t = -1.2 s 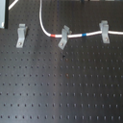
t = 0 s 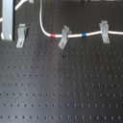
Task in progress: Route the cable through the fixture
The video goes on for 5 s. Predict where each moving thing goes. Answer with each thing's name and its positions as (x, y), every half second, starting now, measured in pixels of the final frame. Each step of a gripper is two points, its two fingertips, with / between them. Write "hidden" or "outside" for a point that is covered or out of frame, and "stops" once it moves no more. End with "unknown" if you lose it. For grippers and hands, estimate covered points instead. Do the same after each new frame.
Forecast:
white cable with colored bands: (48, 35) (49, 34) (50, 34) (51, 34) (53, 35) (55, 35) (57, 36) (59, 36) (59, 36) (58, 36) (58, 36)
robot gripper: (32, 3)/(32, 0) (34, 15)/(34, 12) (34, 23)/(35, 19) (30, 23)/(31, 19) (23, 21)/(24, 17) (17, 28)/(18, 23) (11, 32)/(13, 27) (8, 33)/(10, 28) (9, 35)/(11, 30) (11, 37)/(13, 33) (12, 38)/(14, 34)

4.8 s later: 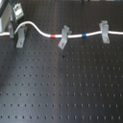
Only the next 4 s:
white cable with colored bands: (58, 36) (57, 36) (57, 36) (58, 36) (58, 36) (58, 36) (59, 36) (59, 36) (61, 36)
robot gripper: (12, 38)/(13, 33) (12, 38)/(14, 34) (12, 38)/(14, 34) (11, 38)/(13, 33) (10, 37)/(12, 33) (10, 37)/(11, 33) (11, 37)/(12, 33) (10, 36)/(12, 31) (8, 34)/(10, 30)

